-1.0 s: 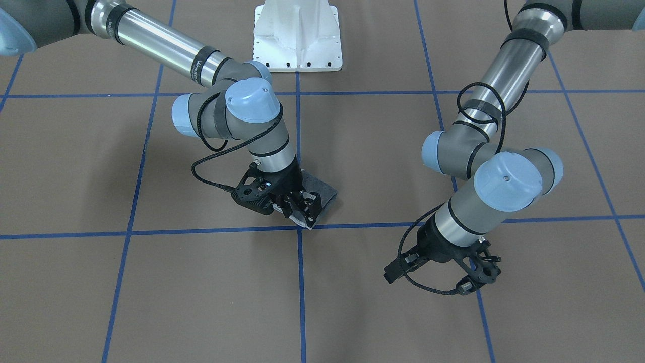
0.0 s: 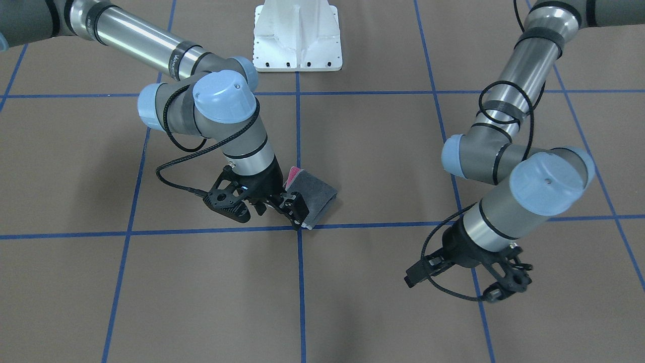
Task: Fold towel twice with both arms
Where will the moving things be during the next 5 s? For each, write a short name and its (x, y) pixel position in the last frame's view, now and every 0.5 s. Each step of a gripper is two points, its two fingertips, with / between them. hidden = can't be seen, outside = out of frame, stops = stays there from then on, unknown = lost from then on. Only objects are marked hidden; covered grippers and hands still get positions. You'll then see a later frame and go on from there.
robot's left gripper: (438, 268)/(408, 282) (542, 290)/(506, 299) outside/(627, 271) outside outside outside outside outside outside outside outside
robot's right gripper: (298, 229)/(265, 216) (187, 241)/(144, 230) (26, 228)/outside outside outside outside outside outside outside outside outside

